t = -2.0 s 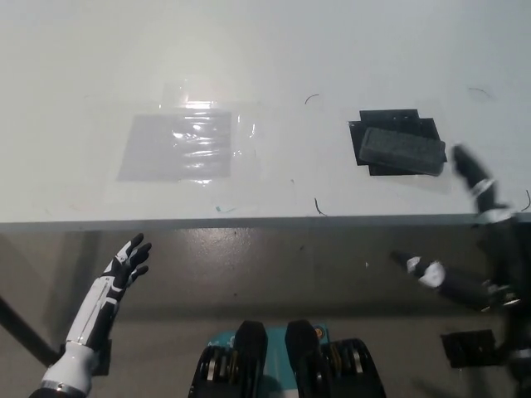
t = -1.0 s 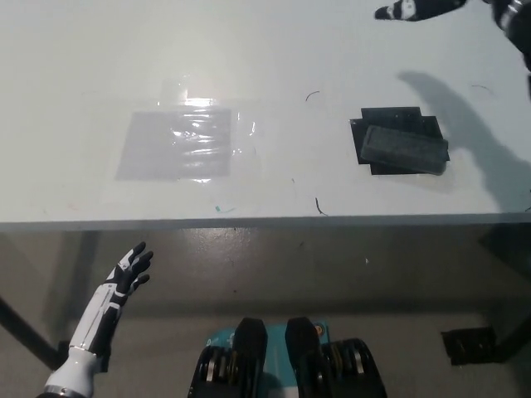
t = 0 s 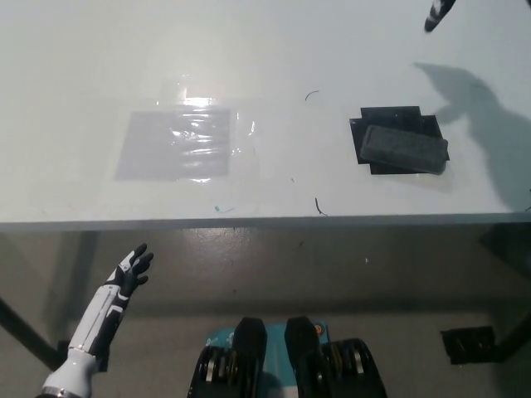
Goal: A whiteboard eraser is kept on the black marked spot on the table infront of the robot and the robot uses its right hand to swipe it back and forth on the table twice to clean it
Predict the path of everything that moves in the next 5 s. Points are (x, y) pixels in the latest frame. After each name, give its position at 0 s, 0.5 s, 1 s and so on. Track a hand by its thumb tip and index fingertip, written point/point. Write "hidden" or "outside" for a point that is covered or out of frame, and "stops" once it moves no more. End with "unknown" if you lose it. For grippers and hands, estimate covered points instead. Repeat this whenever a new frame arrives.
dark grey whiteboard eraser: (403, 150) (403, 150) (403, 150) (403, 150) (403, 150) (403, 150) (403, 150) (403, 149) (403, 140) (401, 128) (401, 133)
left robot hand: (147, 278)/(146, 245) (146, 278)/(147, 246) (145, 278)/(146, 246) (145, 277)/(147, 246) (146, 278)/(149, 246) (148, 278)/(151, 246) (149, 277)/(152, 246) (152, 277)/(155, 246) (154, 278)/(158, 246) (157, 281)/(163, 241) (156, 277)/(165, 238)
right robot hand: (427, 31)/(423, 0) (394, 84)/(379, 30) (394, 119)/(375, 57) (415, 132)/(399, 72) (411, 148)/(397, 92) (402, 160)/(387, 106) (407, 180)/(396, 122) (410, 180)/(401, 121) (414, 158)/(410, 98) (416, 135)/(413, 72) (405, 153)/(403, 89)

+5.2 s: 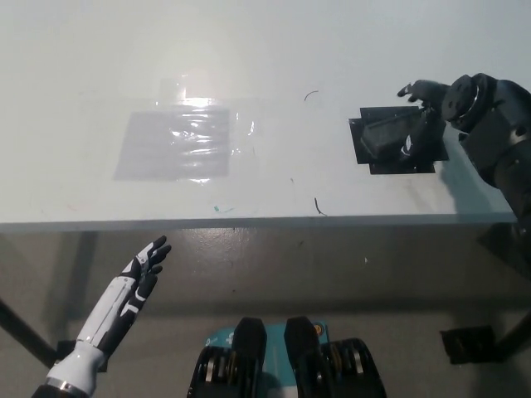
dark grey whiteboard eraser: (401, 135) (399, 137) (399, 137) (394, 136) (385, 133) (376, 112) (375, 85) (369, 108) (361, 130) (350, 134) (273, 155)
left robot hand: (155, 275)/(165, 236) (155, 270)/(165, 231) (156, 270)/(167, 231) (157, 270)/(169, 231) (159, 270)/(172, 231) (160, 269)/(173, 230) (163, 269)/(175, 229) (168, 268)/(175, 226) (165, 265)/(175, 224) (160, 261)/(174, 221) (149, 255)/(163, 215)
right robot hand: (401, 160)/(398, 95) (389, 129)/(377, 79) (397, 144)/(384, 93) (400, 161)/(387, 107) (392, 166)/(381, 112) (380, 141)/(378, 92) (380, 114)/(382, 66) (373, 137)/(374, 89) (367, 159)/(360, 109) (358, 164)/(345, 114) (285, 183)/(267, 136)

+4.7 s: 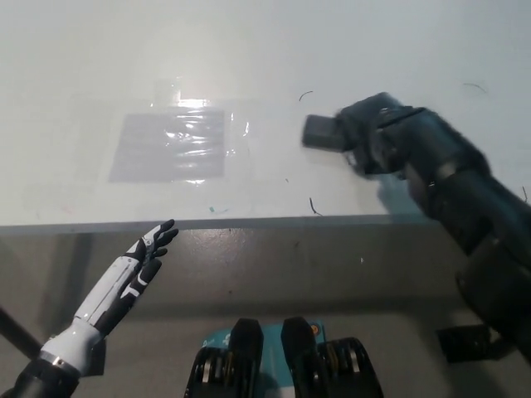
dark grey whiteboard eraser: (343, 135) (227, 167) (231, 167) (415, 149) (524, 137) (429, 134) (359, 134) (395, 133) (398, 131) (371, 123) (364, 121)
left robot hand: (159, 260)/(173, 220) (143, 252)/(157, 211) (134, 250)/(149, 208) (132, 254)/(147, 212) (130, 257)/(145, 215) (132, 259)/(147, 216) (131, 259)/(146, 216) (128, 258)/(144, 216) (128, 263)/(144, 220) (130, 264)/(145, 223) (130, 268)/(146, 229)
right robot hand: (351, 164)/(339, 115) (241, 195)/(219, 149) (247, 195)/(221, 149) (425, 178)/(409, 129) (529, 167)/(523, 116) (436, 166)/(423, 114) (368, 166)/(348, 115) (407, 164)/(390, 114) (405, 163)/(393, 111) (351, 157)/(349, 90) (388, 107)/(405, 28)

